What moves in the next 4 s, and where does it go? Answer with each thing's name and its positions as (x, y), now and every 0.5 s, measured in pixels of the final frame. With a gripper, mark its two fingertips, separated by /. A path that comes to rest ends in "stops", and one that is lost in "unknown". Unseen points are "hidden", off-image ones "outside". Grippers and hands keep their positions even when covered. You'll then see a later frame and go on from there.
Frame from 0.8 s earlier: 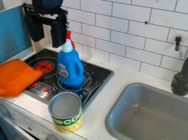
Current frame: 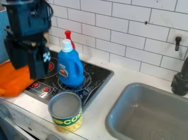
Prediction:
yellow and green corn can: (66, 113) (66, 113) (66, 113) (66, 113) (66, 113) (69, 110) (86, 100) (103, 89) (108, 86)
black robot gripper: (21, 67)/(38, 78) (22, 89)/(38, 101) (23, 110)/(37, 124) (23, 120)/(35, 137) (29, 118)/(43, 134) (44, 112)/(57, 128) (64, 101)/(79, 114) (84, 90)/(100, 100) (86, 84)/(102, 93)

